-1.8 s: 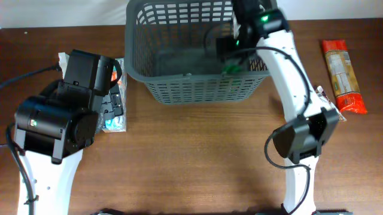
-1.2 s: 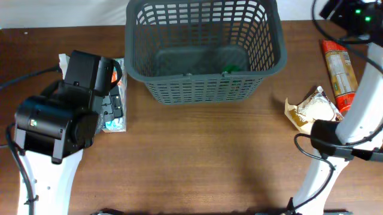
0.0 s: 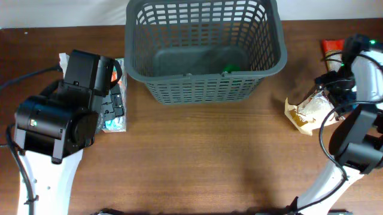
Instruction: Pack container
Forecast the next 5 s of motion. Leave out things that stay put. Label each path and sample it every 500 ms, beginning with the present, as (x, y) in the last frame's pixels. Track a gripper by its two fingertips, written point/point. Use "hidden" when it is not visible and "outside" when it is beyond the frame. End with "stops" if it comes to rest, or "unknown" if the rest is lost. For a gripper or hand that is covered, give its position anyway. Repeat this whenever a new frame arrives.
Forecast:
crumpled white and gold snack pouch: (314, 112) (314, 112) (314, 113) (314, 113) (314, 113) (314, 113) (319, 106) (337, 79) (334, 33) (219, 32) (210, 39)
robot's right gripper: (320, 94)/(336, 116) (313, 98)/(328, 120) (306, 108)/(322, 129) (305, 105)/(320, 127) (301, 104)/(317, 125) (304, 108)/(315, 123) (311, 115)/(311, 116) (321, 98)/(321, 98) (331, 9)/(331, 9) (211, 23)/(211, 23) (204, 34)/(204, 33)

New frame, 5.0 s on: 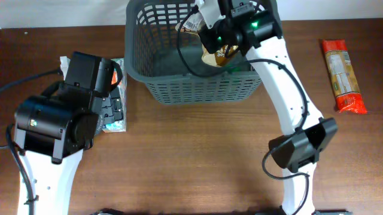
crumpled white and gold snack pouch: (210, 39) (205, 66) stops
robot's right gripper: (204, 34)/(204, 33) (215, 38)/(217, 37) (249, 3)/outside (357, 26)/outside (357, 49)/outside (337, 75)/(368, 74) (335, 76)/(365, 76) (336, 85)/(364, 87) (331, 90)/(358, 93) (331, 94)/(358, 96) (334, 94)/(361, 97)

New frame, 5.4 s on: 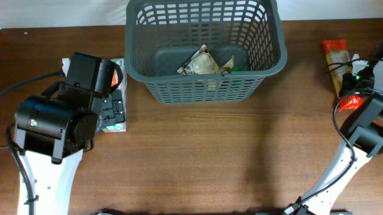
spaghetti packet with red ends: (344, 75) (349, 73) (355, 25) (306, 3) (230, 4) (197, 14) (199, 37) (200, 51) (200, 56) (199, 61) (199, 63)
robot's right gripper: (342, 94)/(350, 95) (346, 93)/(348, 93) (350, 46)/(352, 46) (306, 4)/(307, 3) (242, 5)/(243, 3) (229, 30)/(230, 29) (227, 49)/(227, 48) (225, 66)/(228, 54) (218, 53)/(231, 28) outside outside

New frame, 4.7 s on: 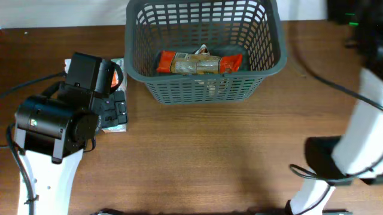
multicolored tissue multipack: (114, 95) (114, 95) (114, 95) (114, 95) (114, 95) (114, 95) (114, 95) (114, 95) (114, 95) (114, 95) (107, 85)
robot's left gripper: (72, 114)/(115, 107) (66, 113)/(110, 106) (71, 96)/(109, 93) (84, 85)/(114, 79) (87, 92)/(116, 87) (98, 94)/(125, 92) (100, 95)/(127, 94) (104, 107)/(130, 106) (104, 107)/(130, 106) (105, 110)/(131, 109) (115, 107)/(117, 107)

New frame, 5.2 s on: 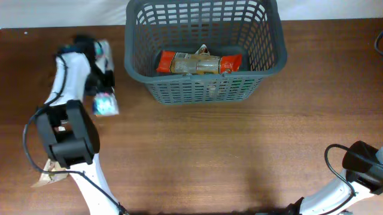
multicolored tissue multipack: (103, 78) (134, 56) (164, 34) (190, 19) (193, 26) (197, 35) (195, 47) (188, 53) stops
robot's left gripper: (107, 94)/(110, 94) (91, 4)/(97, 5) (184, 0)/(188, 5) (189, 22)/(193, 25) (189, 32)/(193, 35) (189, 44)/(194, 48) (184, 41)/(198, 53) (134, 3)/(164, 29) (34, 32)/(78, 37) (27, 126)/(71, 117) (20, 146)/(60, 132)

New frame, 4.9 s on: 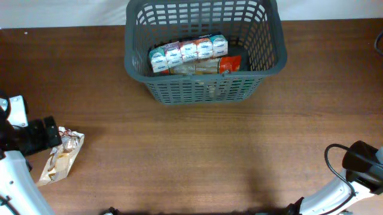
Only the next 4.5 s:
robot's left gripper: (13, 150)/(55, 135) (17, 154)/(57, 142) (23, 148)/(61, 141) (36, 150)/(71, 149) (32, 153)/(65, 152) (55, 161)/(84, 160) (53, 157)/(82, 156) (53, 157)/(82, 156) (52, 155)/(81, 154) (60, 154)/(77, 153)

